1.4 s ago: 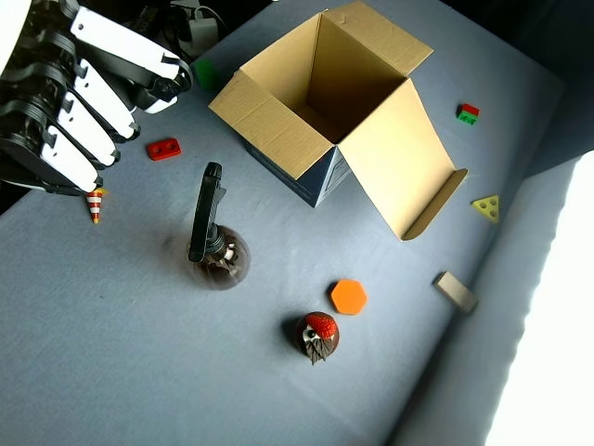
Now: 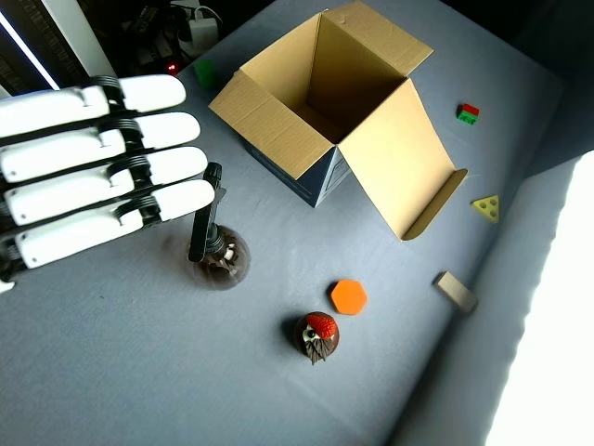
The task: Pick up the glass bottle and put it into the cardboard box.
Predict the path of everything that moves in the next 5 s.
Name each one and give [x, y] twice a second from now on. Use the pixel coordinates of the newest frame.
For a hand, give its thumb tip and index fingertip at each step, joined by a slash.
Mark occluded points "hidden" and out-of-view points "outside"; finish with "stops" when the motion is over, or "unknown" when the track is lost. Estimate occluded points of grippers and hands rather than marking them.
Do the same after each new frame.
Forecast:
glass spray bottle with black trigger: [215, 239] [215, 239] [215, 239] [215, 239] [215, 239] [215, 239] [215, 239] [213, 242] [209, 244] [216, 202] [224, 160]
left robot hand: [70, 135]/[184, 90] [90, 200]/[220, 171] [114, 235]/[252, 215] [144, 224]/[278, 203] [170, 225]/[297, 209] [184, 227]/[308, 213] [184, 223]/[306, 208] [201, 227]/[249, 224] [194, 234]/[237, 220] [186, 164]/[232, 143] [178, 93]/[228, 66]
right robot hand: outside outside outside [162, 2]/[248, 30] [155, 14]/[240, 45] [147, 23]/[230, 56] [151, 24]/[232, 57] [146, 30]/[226, 64] stops

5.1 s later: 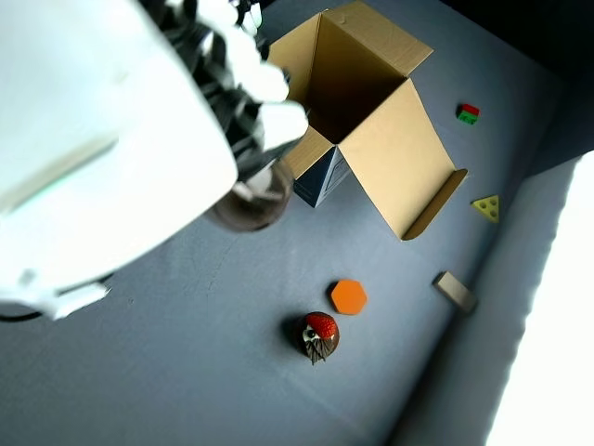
glass spray bottle with black trigger: [226, 151] [266, 67] [313, 39] [327, 50] [332, 67] [332, 82] stops
left robot hand: [176, 79]/[227, 51] [227, 17]/[282, 9] [289, 1]/[335, 0] [311, 10]/[354, 4] [323, 23]/[365, 10] [315, 18]/[387, 0] [277, 15]/[362, 0] [169, 88]/[322, 95] [135, 100]/[209, 137] [132, 94]/[151, 136] [133, 91]/[142, 124]
right robot hand: [148, 33]/[227, 66] [150, 35]/[229, 67] [152, 37]/[231, 68] [153, 38]/[231, 68] [153, 39]/[232, 69] [153, 40]/[232, 69] [155, 42]/[234, 70] [156, 45]/[235, 70] [152, 26]/[209, 36] [150, 12]/[188, 12] [150, 6]/[176, 2]

